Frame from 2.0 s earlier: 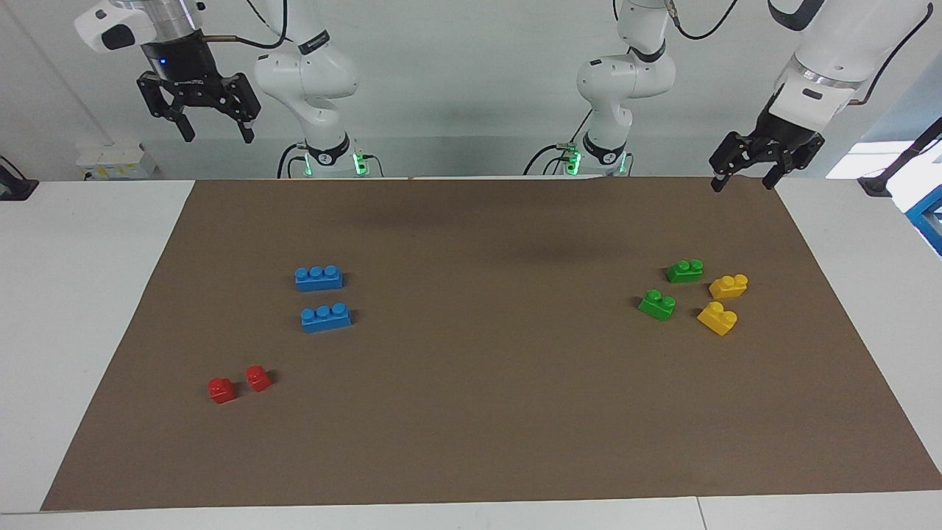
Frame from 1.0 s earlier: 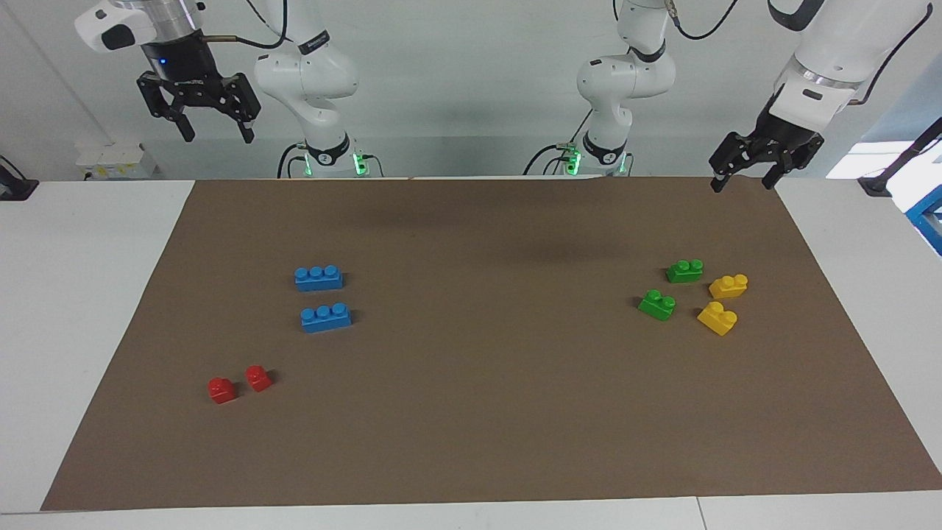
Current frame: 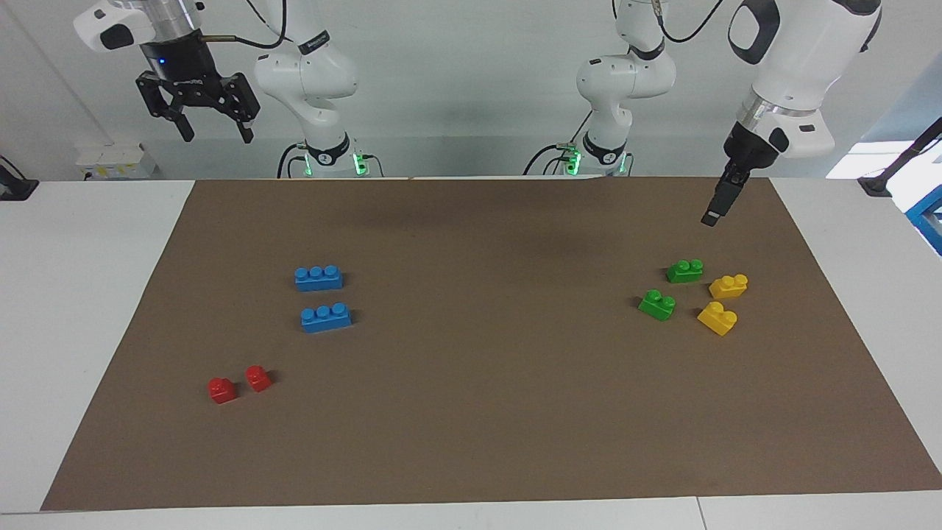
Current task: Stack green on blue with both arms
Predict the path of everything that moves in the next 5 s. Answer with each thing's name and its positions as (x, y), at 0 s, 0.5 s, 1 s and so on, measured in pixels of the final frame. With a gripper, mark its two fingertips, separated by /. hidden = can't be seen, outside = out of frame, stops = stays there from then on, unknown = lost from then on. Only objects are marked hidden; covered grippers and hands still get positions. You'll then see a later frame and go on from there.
green two-stud brick: (656, 305) (656, 305) (656, 305) (656, 305) (656, 305) (656, 305) (656, 305) (657, 305) (659, 305) (656, 302) (638, 289)
robot's left gripper: (711, 221)/(723, 193) (690, 258)/(702, 230) (678, 305)/(685, 276) (673, 319)/(678, 289) (661, 315)/(666, 285) (658, 321)/(662, 291) (661, 323)/(664, 293) (661, 320)/(664, 299) (662, 317)/(664, 307) (662, 316)/(664, 305) (633, 296)/(634, 283)
robot's right gripper: (191, 138)/(247, 139) (161, 129)/(215, 132) (164, 128)/(217, 132) (168, 129)/(222, 132) (174, 147)/(220, 155) (223, 198)/(244, 221) (263, 256)/(262, 291) (285, 275)/(283, 312) (294, 291)/(294, 328) (302, 299)/(303, 335) (302, 301)/(305, 335)

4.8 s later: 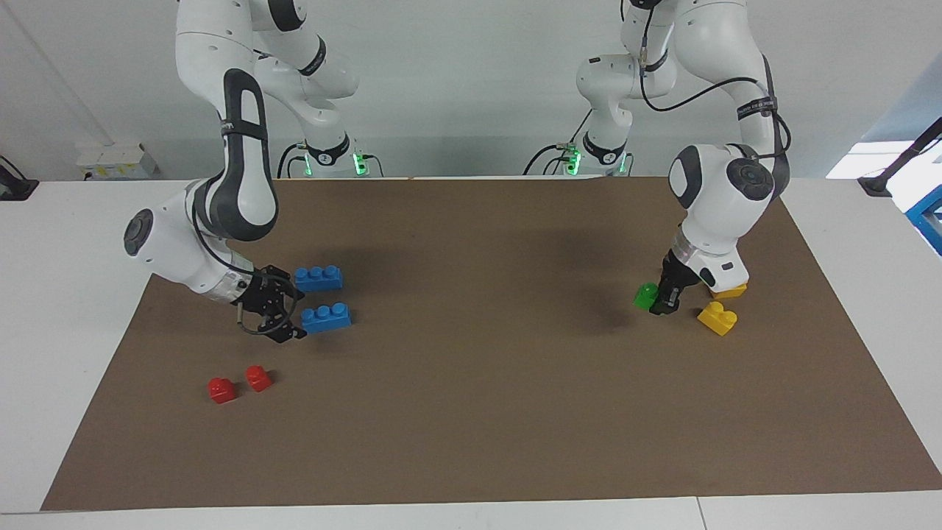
green two-stud brick: (652, 299) (620, 277) (580, 264) (580, 264) (580, 264) (580, 264) (582, 260) (589, 259) (592, 259) (588, 261) (566, 258)
blue three-stud brick: (325, 317) (325, 317) (325, 317) (325, 317) (325, 317) (335, 308) (386, 288) (441, 280) (476, 280) (490, 278) (494, 276)
robot's left gripper: (649, 309)/(652, 296) (604, 282)/(603, 269) (588, 277)/(585, 263) (587, 276)/(584, 262) (587, 276)/(584, 262) (587, 276)/(584, 262) (591, 274)/(588, 260) (601, 271)/(597, 257) (602, 272)/(599, 258) (601, 272)/(598, 258) (579, 273)/(577, 260)
robot's right gripper: (302, 301)/(304, 336) (302, 302)/(305, 336) (303, 304)/(306, 337) (308, 306)/(311, 339) (315, 309)/(318, 338) (326, 311)/(331, 321) (382, 289)/(386, 300) (431, 281)/(432, 294) (473, 276)/(472, 288) (486, 279)/(486, 290) (486, 277)/(487, 288)

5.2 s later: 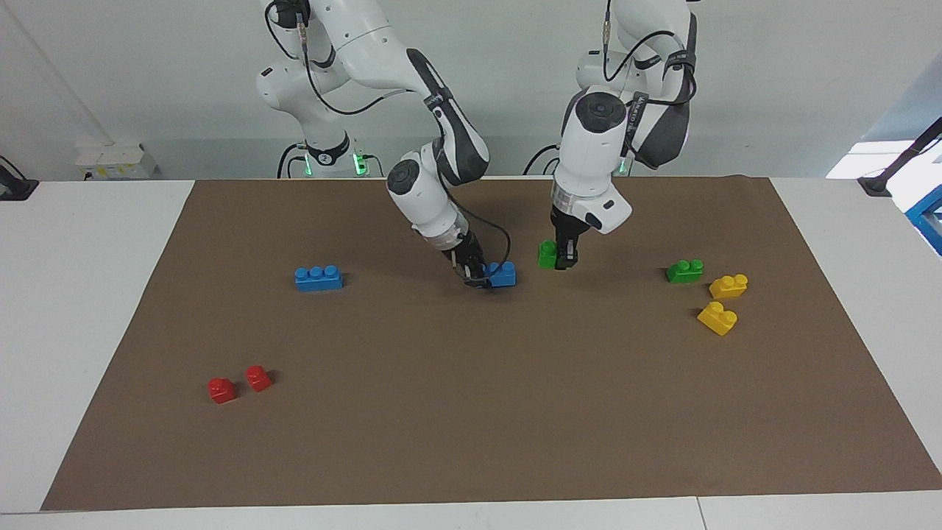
green two-stud brick: (555, 256) (527, 251) (512, 251) (510, 255) (506, 257) (502, 259) stops
robot's left gripper: (564, 269)/(563, 256) (528, 263)/(528, 251) (519, 264)/(518, 253) (516, 271)/(515, 260) (511, 271)/(510, 260) (507, 272)/(507, 262) (507, 277)/(507, 267) (529, 296)/(527, 267) (576, 285)/(574, 255) (640, 256)/(645, 226) (693, 233)/(726, 215)
robot's right gripper: (488, 275)/(488, 286) (488, 274)/(489, 285) (488, 274)/(489, 285) (488, 274)/(489, 285) (488, 274)/(489, 285) (488, 274)/(489, 285) (488, 275)/(489, 286) (486, 272)/(488, 287) (483, 262)/(486, 291) (465, 271)/(470, 300) (432, 282)/(446, 307)

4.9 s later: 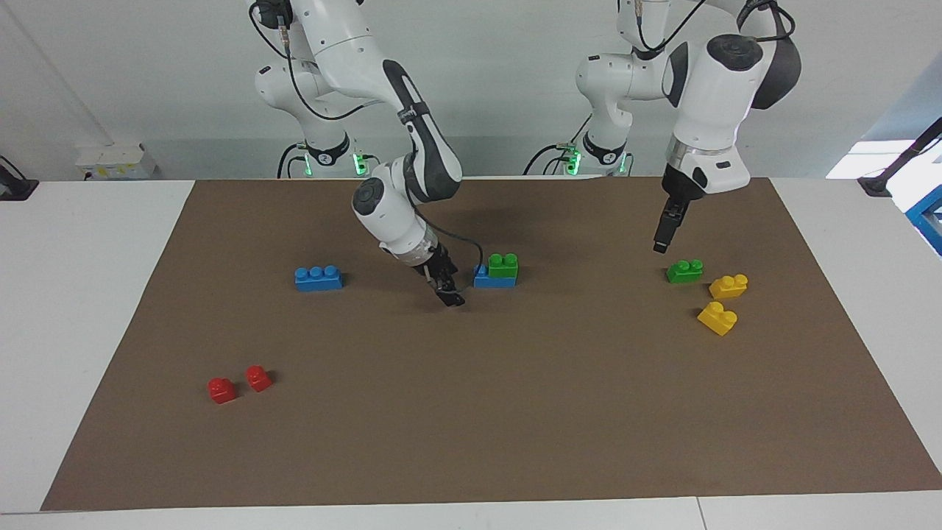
robot's left gripper: (686, 240)/(713, 218) (696, 209)/(737, 198) (711, 190)/(754, 180) (711, 194)/(755, 184) (717, 191)/(762, 182) stops
robot's right gripper: (437, 280)/(448, 307) (394, 293)/(415, 312) (346, 293)/(374, 306) (310, 285)/(344, 295) (262, 267)/(303, 271) (235, 215)/(281, 218) (194, 153)/(245, 158) (193, 160)/(245, 164) (183, 166)/(234, 172) (169, 169)/(219, 177) (169, 170)/(219, 178)

